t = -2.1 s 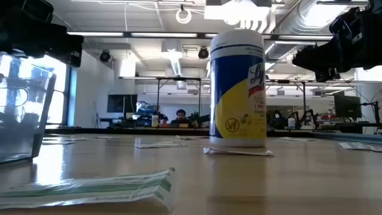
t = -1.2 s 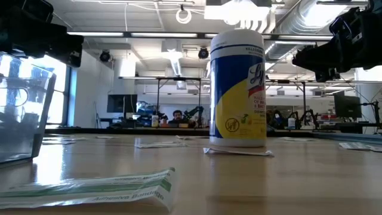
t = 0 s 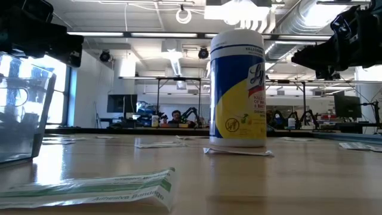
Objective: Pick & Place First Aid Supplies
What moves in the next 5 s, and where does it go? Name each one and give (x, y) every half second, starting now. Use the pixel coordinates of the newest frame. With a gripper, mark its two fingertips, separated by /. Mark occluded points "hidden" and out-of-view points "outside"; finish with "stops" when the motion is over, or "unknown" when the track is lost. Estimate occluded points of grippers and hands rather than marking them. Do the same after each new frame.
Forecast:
robot's right gripper: (294, 57)/(292, 60) (291, 46)/(292, 50) (283, 74)/(285, 76) (285, 101)/(288, 101) (288, 127)/(293, 126) (287, 142)/(292, 140) (288, 142)/(292, 141) (286, 141)/(289, 140) (285, 140)/(289, 139) (278, 135)/(281, 134) (283, 137)/(286, 136)

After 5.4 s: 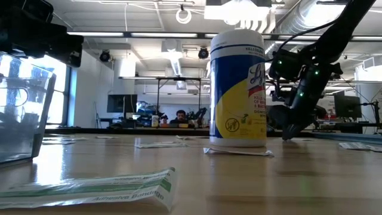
white wrapped adhesive bandage: (298, 139) (298, 138) (293, 124) (261, 90) (210, 42) (150, 7) hidden hidden hidden hidden hidden
robot's right gripper: (286, 142)/(290, 141) (287, 143)/(288, 142) (284, 125)/(284, 125) (270, 69)/(270, 69) (223, 10)/(223, 10) outside outside outside outside outside (221, 114)/(223, 111)

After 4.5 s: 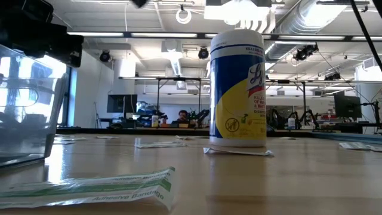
white wrapped adhesive bandage: (238, 152) (238, 152) (238, 152) (238, 152) (232, 146) (165, 99) hidden hidden hidden hidden hidden
robot's right gripper: outside (221, 114)/(223, 111) (206, 142)/(210, 139) (208, 149)/(213, 147) (208, 147)/(208, 147) outside outside outside outside outside outside/(30, 22)

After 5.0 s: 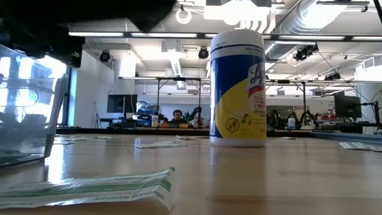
green-striped wrapped adhesive bandage: (88, 191) (85, 192) (78, 205) (70, 195) hidden hidden hidden hidden hidden hidden hidden
robot's right gripper: outside/(30, 22) (155, 185)/(131, 171) (148, 199)/(138, 189) (150, 183)/(150, 183) outside outside outside outside outside (135, 111)/(140, 110) (136, 130)/(140, 128)

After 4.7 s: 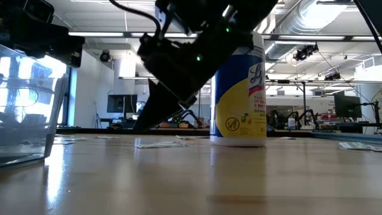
white wrapped adhesive bandage: (160, 145) (157, 145) (154, 144) (150, 143) hidden hidden hidden hidden hidden hidden hidden
robot's right gripper: (137, 127)/(142, 127) (135, 129)/(139, 126) (141, 155)/(146, 152) (132, 152)/(132, 151) outside outside outside outside outside outside outside

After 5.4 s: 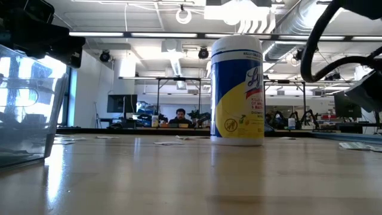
robot's right gripper: outside outside outside outside outside outside outside (329, 112)/(328, 112) outside outside (9, 39)/(11, 40)

